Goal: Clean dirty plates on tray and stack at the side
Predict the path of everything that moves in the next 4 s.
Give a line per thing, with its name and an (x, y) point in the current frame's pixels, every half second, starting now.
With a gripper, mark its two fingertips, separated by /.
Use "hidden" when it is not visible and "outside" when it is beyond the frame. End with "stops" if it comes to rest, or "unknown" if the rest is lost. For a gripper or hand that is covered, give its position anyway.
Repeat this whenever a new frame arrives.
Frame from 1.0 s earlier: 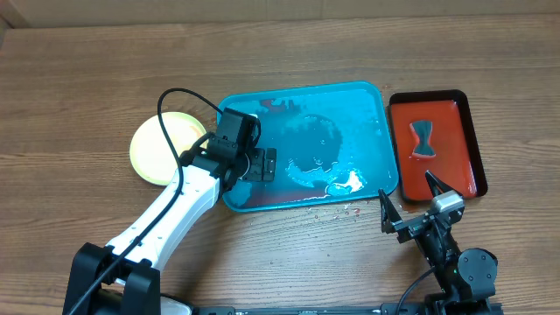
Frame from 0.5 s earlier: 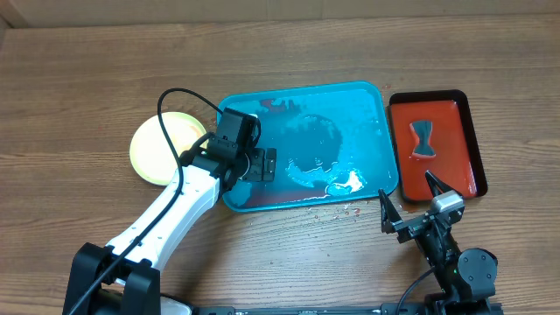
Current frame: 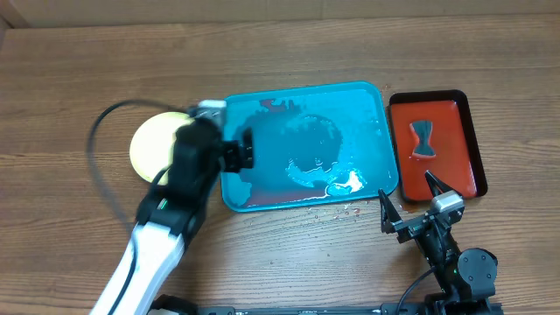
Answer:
robot's left gripper: (205, 128)/(250, 130) (164, 165)/(212, 169) (165, 182)/(212, 188) stops

